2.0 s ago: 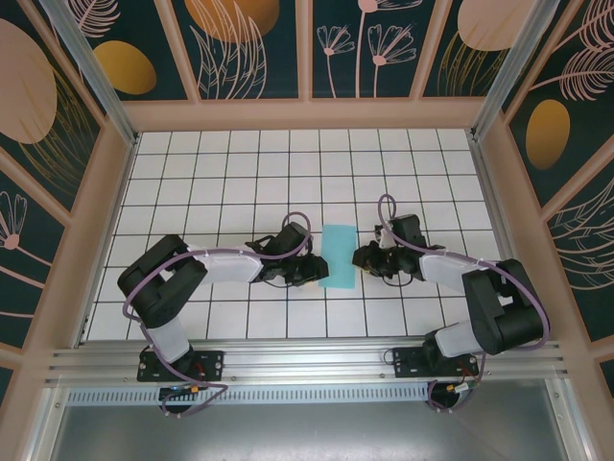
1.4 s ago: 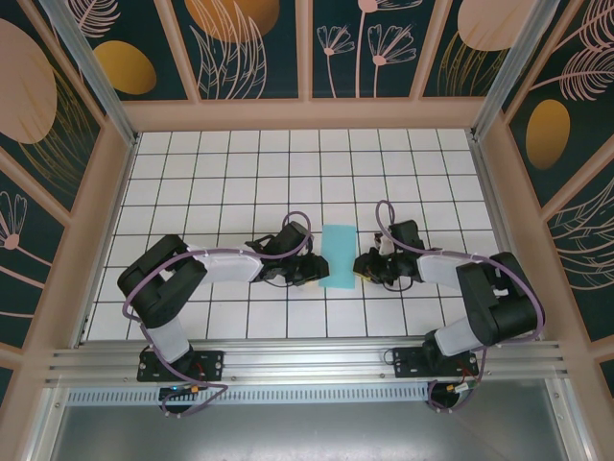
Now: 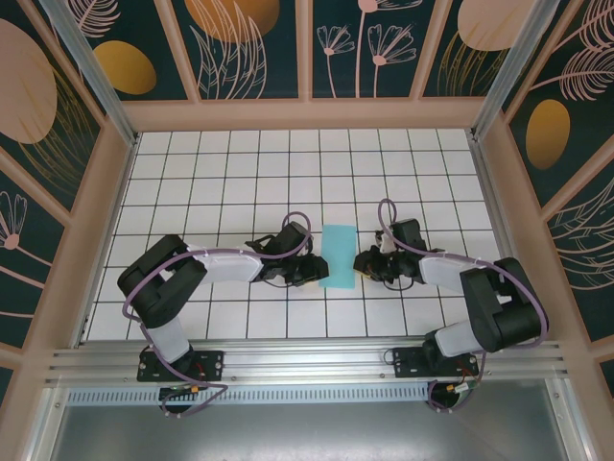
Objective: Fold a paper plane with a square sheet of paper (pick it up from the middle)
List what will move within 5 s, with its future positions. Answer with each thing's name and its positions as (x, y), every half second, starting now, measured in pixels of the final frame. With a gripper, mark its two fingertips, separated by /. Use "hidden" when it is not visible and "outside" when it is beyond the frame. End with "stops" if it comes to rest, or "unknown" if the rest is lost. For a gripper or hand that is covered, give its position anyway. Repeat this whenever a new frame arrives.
robot's left gripper: (316, 278)/(326, 274) (317, 276)/(328, 273) (318, 276)/(328, 273) (318, 275)/(329, 272) (316, 276)/(327, 273) (317, 276)/(328, 272) (319, 276)/(330, 273) (315, 270)/(327, 266) (278, 262)/(293, 254) (264, 261)/(280, 250) (266, 263)/(282, 253)
robot's right gripper: (352, 266)/(356, 269) (353, 270)/(356, 272) (353, 266)/(356, 269) (352, 269)/(356, 271) (352, 266)/(356, 269) (352, 268)/(356, 271) (352, 269)/(355, 271) (353, 264)/(359, 267) (327, 253)/(341, 244) (332, 289)/(339, 272) (336, 291)/(342, 275)

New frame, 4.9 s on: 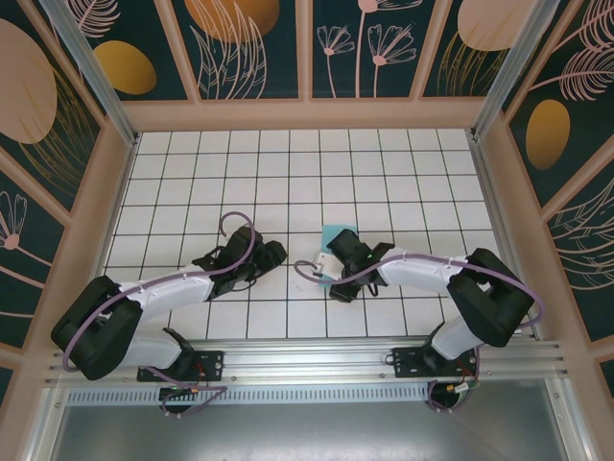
light blue paper: (338, 256) (337, 253) (337, 250) (337, 250) (337, 250) (336, 242) stops
robot's left gripper: (265, 263)/(282, 253) (267, 263)/(283, 253) (267, 265)/(284, 255) (269, 266)/(286, 256) (269, 265)/(286, 255) (272, 264)/(289, 254) (277, 261)/(295, 251) (298, 242)/(315, 233) (299, 244)/(316, 235) (303, 247)/(319, 238) (307, 246)/(323, 237)
robot's right gripper: (336, 291)/(342, 274) (338, 284)/(341, 277) (338, 276)/(342, 267) (340, 285)/(345, 271) (339, 280)/(342, 275) (341, 264)/(342, 263) (355, 221)/(366, 219) (345, 231)/(352, 234) (333, 244)/(338, 246) (345, 239)/(350, 242) (346, 243)/(351, 245)

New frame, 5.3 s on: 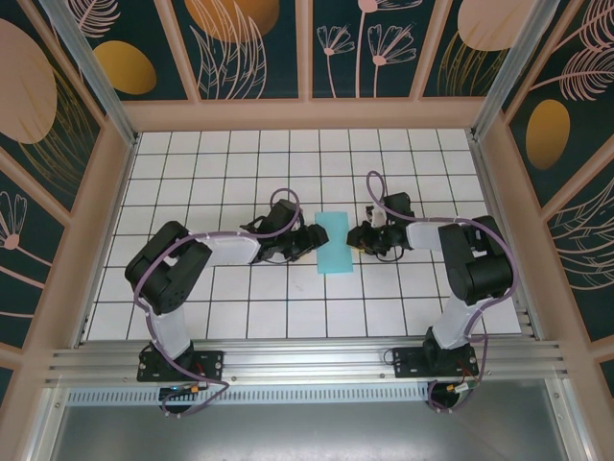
light blue paper: (334, 242) (334, 242) (334, 242) (334, 242) (335, 241) (337, 241) (337, 241) (333, 243) (325, 250) (319, 255) (319, 255)
robot's left gripper: (310, 249)/(326, 240) (314, 265)/(330, 256) (317, 267)/(333, 258) (319, 266)/(336, 257) (323, 262)/(341, 252) (329, 253)/(348, 244) (328, 241)/(347, 233) (331, 237)/(335, 236) (325, 245)/(326, 245) (316, 253)/(317, 252) (317, 254)/(317, 253)
robot's right gripper: (346, 242)/(351, 245) (347, 242)/(351, 245) (347, 242)/(351, 245) (347, 242)/(351, 245) (347, 242)/(351, 245) (347, 243)/(351, 245) (347, 243)/(351, 245) (351, 243)/(358, 246) (360, 226)/(382, 234) (331, 261)/(347, 256) (314, 287)/(332, 271)

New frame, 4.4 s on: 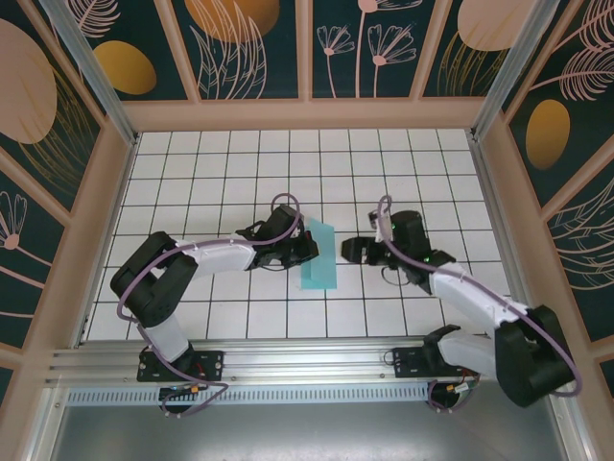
robot's left gripper: (316, 253)/(317, 252) (316, 253)/(317, 253) (317, 253)/(318, 253) (317, 254)/(318, 253) (303, 249)/(316, 242) (280, 250)/(289, 245) (291, 262)/(292, 262) (297, 271)/(297, 270) (299, 269)/(300, 268) stops
robot's right gripper: (342, 247)/(359, 247) (316, 287)/(334, 271) (311, 281)/(325, 267) (313, 273)/(318, 269) (318, 265)/(319, 264) (309, 265)/(310, 264) (305, 265)/(306, 265) (308, 266)/(308, 266) (323, 266)/(323, 266) stops

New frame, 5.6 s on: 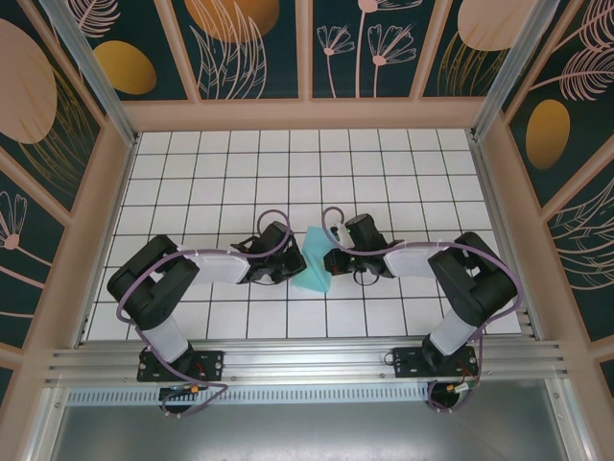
robot's left gripper: (302, 267)/(303, 267) (302, 267)/(303, 266) (302, 267)/(304, 266) (298, 267)/(302, 265) (305, 250)/(309, 248) (313, 253)/(316, 251) (310, 259)/(313, 257) stops
robot's right gripper: (325, 263)/(326, 263) (324, 262)/(325, 262) (323, 262)/(324, 262) (324, 262)/(324, 262) (324, 262)/(324, 262) (324, 262)/(324, 262) (324, 262)/(324, 262) (326, 256)/(332, 255) (321, 260)/(322, 261) (318, 275)/(319, 275) (320, 281)/(321, 281)

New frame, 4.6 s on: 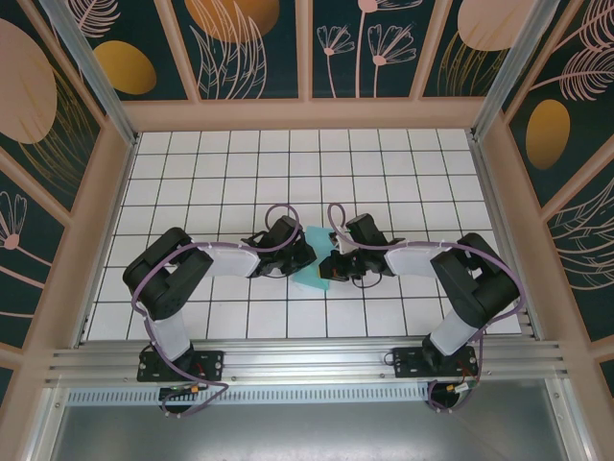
robot's left gripper: (310, 259)/(313, 257) (310, 259)/(313, 257) (310, 259)/(313, 258) (310, 260)/(313, 258) (310, 260)/(313, 258) (310, 260)/(313, 258) (310, 260)/(313, 258) (311, 260)/(313, 259) (311, 260)/(313, 259) (310, 254)/(316, 251) (318, 268)/(321, 266)
robot's right gripper: (318, 275)/(319, 275) (319, 282)/(320, 282) (317, 276)/(319, 276) (319, 286)/(321, 286) stops

